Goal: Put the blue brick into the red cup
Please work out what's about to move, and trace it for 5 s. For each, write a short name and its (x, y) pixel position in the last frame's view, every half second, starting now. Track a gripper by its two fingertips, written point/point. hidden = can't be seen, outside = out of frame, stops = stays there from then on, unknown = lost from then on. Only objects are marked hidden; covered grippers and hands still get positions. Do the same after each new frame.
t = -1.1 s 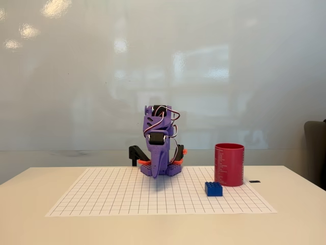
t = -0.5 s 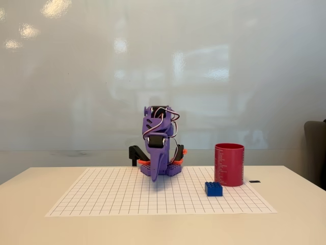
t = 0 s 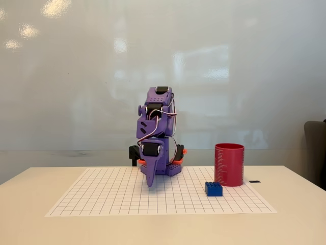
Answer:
blue brick: (214, 189) (214, 189) (214, 189) (214, 189) (214, 189) (214, 189) (214, 189) (213, 187) (208, 175) (201, 142) (211, 124)
gripper: (151, 188)/(151, 188) (149, 162)/(149, 162) (184, 161)/(184, 161) (216, 162)/(216, 162) (210, 177)/(210, 177) (208, 175)/(231, 186) (206, 181)/(232, 197) (202, 190)/(216, 199) (201, 190)/(208, 195) (184, 143)/(190, 141) (204, 130)/(212, 127)

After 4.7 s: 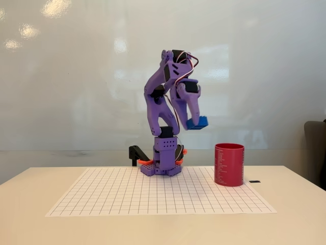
blue brick: (197, 123) (220, 124) (225, 126) (229, 128) hidden hidden hidden hidden hidden hidden hidden
gripper: (188, 132)/(194, 129) (213, 132)/(222, 130) (227, 130)/(238, 128) (222, 135)/(232, 134) (221, 142)/(231, 142) (220, 140)/(246, 139) (223, 141)/(223, 141) (200, 123)/(200, 123) (154, 85)/(154, 85) (153, 142)/(153, 142) (155, 179)/(155, 179)

